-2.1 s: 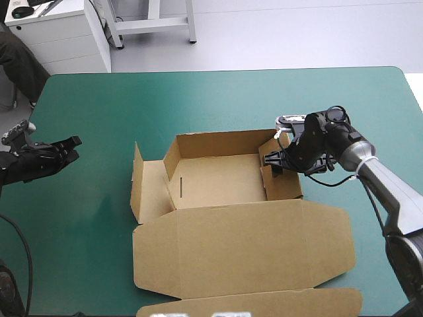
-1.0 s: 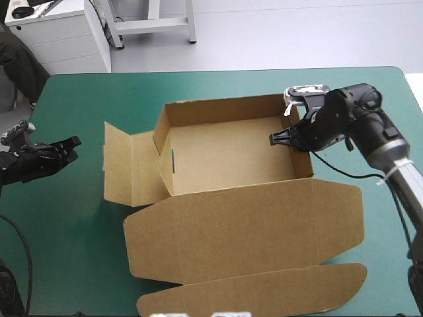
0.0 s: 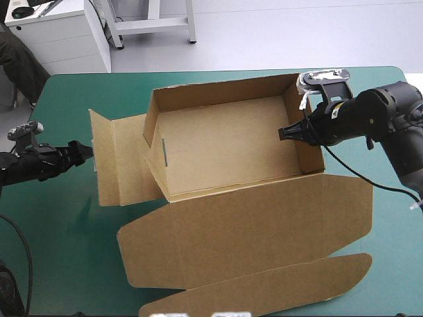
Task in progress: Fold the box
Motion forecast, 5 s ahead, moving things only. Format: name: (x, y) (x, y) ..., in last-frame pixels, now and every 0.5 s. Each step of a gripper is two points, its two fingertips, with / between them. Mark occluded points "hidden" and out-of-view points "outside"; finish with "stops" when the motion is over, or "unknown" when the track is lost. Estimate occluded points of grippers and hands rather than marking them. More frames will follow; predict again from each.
brown cardboard box: (231, 195) (218, 186) (222, 182) (233, 183) (236, 183) (236, 183) (236, 183) (234, 176) (231, 166) (227, 158) (225, 157)
left gripper: (93, 151)/(93, 154) (111, 149)/(111, 152) (132, 142)/(132, 146) (154, 132)/(154, 136) (168, 122)/(168, 126) (171, 119)/(171, 123) (183, 119)/(183, 124) (186, 118)/(181, 125) (182, 116)/(172, 126) (175, 111)/(161, 123) (172, 110)/(158, 122)
right gripper: (301, 137)/(306, 136) (283, 126)/(288, 125) (280, 119)/(285, 118) (284, 117)/(289, 116) (286, 117)/(291, 116) (286, 118)/(291, 117) (283, 120)/(289, 119) (282, 117)/(288, 116) (283, 111)/(288, 110) stops

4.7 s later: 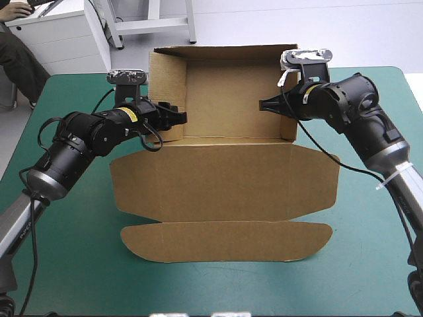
brown cardboard box: (225, 156) (225, 158) (229, 171) (231, 179) (231, 177) (230, 175) (231, 175) (231, 176) (237, 209) (238, 217) (237, 221)
left gripper: (172, 109)/(157, 121) (172, 111)/(158, 123) (180, 114)/(162, 127) (185, 115)/(164, 129) (184, 112)/(163, 127) (183, 110)/(161, 125) (178, 113)/(164, 122) (173, 118)/(168, 119) (179, 145)/(174, 146) (181, 153)/(172, 154) (181, 158)/(168, 159)
right gripper: (282, 107)/(288, 107) (282, 109)/(288, 109) (282, 117)/(288, 116) (282, 121)/(287, 120) (281, 119)/(286, 119) (280, 118)/(285, 117) (282, 118)/(287, 118) (284, 119)/(290, 119) (286, 143)/(291, 143) (282, 150)/(292, 149) (277, 154)/(294, 151)

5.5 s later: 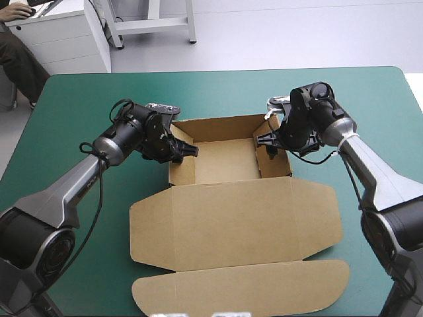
brown cardboard box: (237, 225) (237, 225) (237, 225) (237, 225) (237, 225) (237, 225) (240, 208) (320, 159) (345, 163) (354, 165) (354, 165)
left gripper: (181, 162)/(165, 164) (177, 151)/(159, 152) (159, 119)/(138, 118) (129, 132)/(109, 131) (108, 180)/(89, 180) (92, 216)/(69, 214) (91, 217)/(68, 215) (91, 217)/(68, 215) (90, 216)/(68, 214) stops
right gripper: (272, 158)/(295, 154) (269, 139)/(295, 136) (279, 119)/(304, 116) (288, 131)/(313, 129) (273, 142)/(298, 140) (263, 159)/(287, 156) (281, 143)/(286, 142) (374, 114)/(380, 114) (404, 121)/(411, 126) (413, 108)/(422, 114) (410, 83)/(422, 87)

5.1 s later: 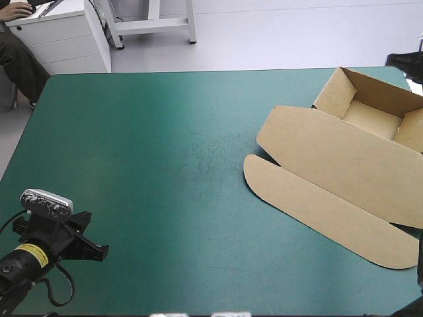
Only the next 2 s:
left gripper: (90, 214)/(67, 213) (91, 210)/(69, 208) (100, 208)/(85, 208) (102, 214)/(96, 213) (97, 222)/(93, 220)
right gripper: (410, 78)/(422, 82) (359, 136)/(384, 133) (351, 190)/(375, 186) (354, 211)/(362, 209) (355, 225)/(360, 223)

